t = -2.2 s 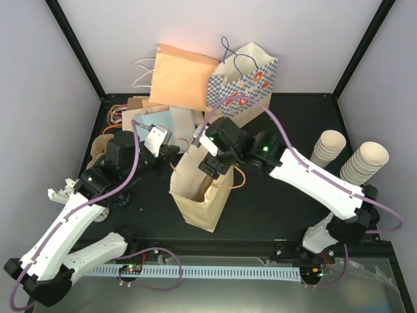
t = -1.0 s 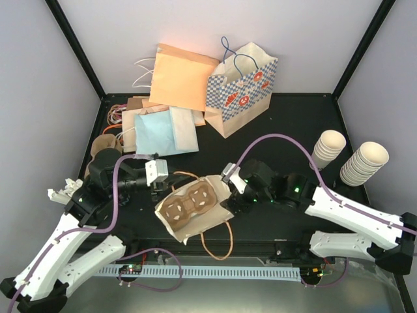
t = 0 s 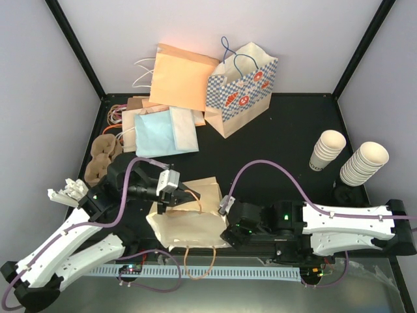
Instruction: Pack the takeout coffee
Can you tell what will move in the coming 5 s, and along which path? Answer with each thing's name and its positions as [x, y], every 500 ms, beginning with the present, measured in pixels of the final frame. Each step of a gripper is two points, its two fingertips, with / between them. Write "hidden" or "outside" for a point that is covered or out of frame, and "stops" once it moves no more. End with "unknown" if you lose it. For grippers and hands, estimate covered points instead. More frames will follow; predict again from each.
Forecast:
cream paper bag: [188, 215] [191, 202] [193, 174] [208, 150] [212, 137] [209, 138] [205, 141] [201, 143] stops
brown pulp cup carrier: hidden [191, 196] [191, 183] [206, 159] hidden hidden hidden hidden hidden hidden hidden
robot's left gripper: [199, 197]/[199, 197] [203, 163]/[203, 163] [200, 125]/[200, 125] [207, 101]/[207, 102] [204, 86]/[210, 90] [180, 84]/[201, 96] [164, 110]/[188, 120] [152, 120]/[178, 128] [142, 147]/[167, 153] [151, 157]/[174, 161] [148, 152]/[171, 160]
robot's right gripper: [221, 237]/[236, 216] [219, 205]/[239, 186] [229, 146]/[255, 133] [241, 131]/[267, 122] [242, 129]/[269, 121] [247, 126]/[275, 122] [240, 129]/[267, 124] [238, 123]/[264, 120] [240, 123]/[264, 121] [289, 123]/[306, 127] [316, 134]/[328, 139]

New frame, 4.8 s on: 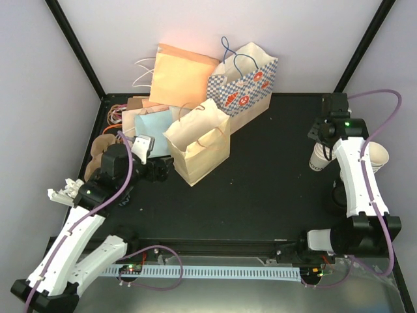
white paper cup: [331, 143] hidden hidden [330, 143] [329, 143] [329, 143] [329, 143] [329, 144] [329, 143] [335, 133] [305, 127]
robot's left gripper: [149, 152]/[173, 159] [143, 155]/[168, 159] [140, 163]/[164, 161] [147, 161]/[170, 162] [147, 159]/[171, 161] stops
robot's right gripper: [317, 133]/[329, 139] [298, 136]/[312, 141] [294, 136]/[308, 139] [322, 130]/[332, 135] [318, 133]/[325, 136] [320, 134]/[324, 135] [321, 135]/[323, 136] [323, 137]/[324, 137] [325, 135]/[326, 135] [333, 122]/[333, 122] [314, 101]/[315, 102]

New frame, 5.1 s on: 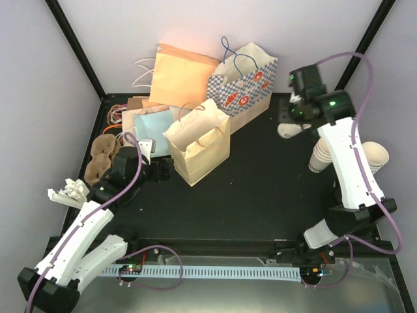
white paper cup: [293, 126] [251, 172] [228, 183] stops
robot's left gripper: [150, 158]/[173, 161] [150, 158]/[173, 161] [150, 159]/[173, 161] [150, 159]/[173, 161] [150, 159]/[173, 161] [151, 159]/[174, 162] [151, 160]/[174, 162] [151, 160]/[174, 163] [154, 161]/[176, 164] [159, 162]/[179, 166] [161, 163]/[181, 167]
robot's right gripper: [289, 113]/[289, 113] [242, 164]/[243, 163] [219, 179]/[219, 179] [214, 185]/[219, 182] [218, 168]/[224, 164] [236, 151]/[265, 149] [265, 158]/[292, 163] [281, 156]/[306, 166] [328, 171]/[349, 192] [329, 180]/[346, 204] [334, 178]/[350, 202]

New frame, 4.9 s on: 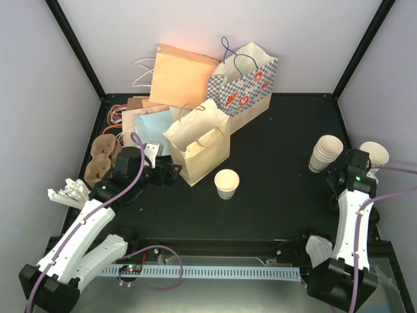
robot's right gripper: [334, 179]/[350, 203] [336, 180]/[350, 205] [336, 183]/[348, 209] [338, 186]/[349, 209] [339, 188]/[348, 206] [342, 187]/[350, 205] [344, 192]/[349, 204] [347, 196]/[352, 208] [349, 199]/[353, 210] stops

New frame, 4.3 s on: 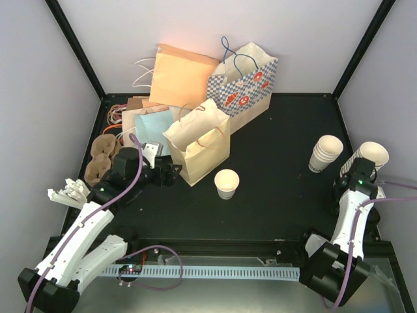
black cup lid: [343, 194] [342, 193] [341, 192] [339, 190] [335, 179] [331, 161] [298, 147] [256, 154] [237, 170] [232, 174] [226, 178]
robot's left gripper: [161, 162]/[181, 167] [161, 162]/[181, 167] [161, 162]/[181, 167] [161, 162]/[181, 167] [161, 162]/[181, 167] [161, 162]/[181, 167] [165, 162]/[184, 168] [194, 175]/[208, 183] [201, 177]/[216, 181] [203, 178]/[217, 181] [207, 179]/[219, 182]
robot's right gripper: [348, 198]/[351, 206] [348, 201]/[350, 203] [347, 201]/[348, 202] [349, 196]/[349, 197] [340, 190]/[340, 191] [352, 168]/[353, 169] [311, 141]/[312, 141] [264, 154]/[265, 155] [244, 165]/[245, 165] [239, 169]/[240, 169] [236, 173]/[237, 172]

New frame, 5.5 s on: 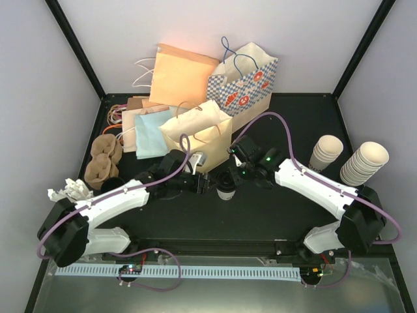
robot's right gripper: [234, 175]/[235, 174] [234, 175]/[235, 174] [234, 175]/[235, 174] [233, 174]/[238, 172] [232, 171]/[245, 166] [234, 165]/[250, 159] [227, 179]/[246, 167] [223, 183]/[242, 171] stops

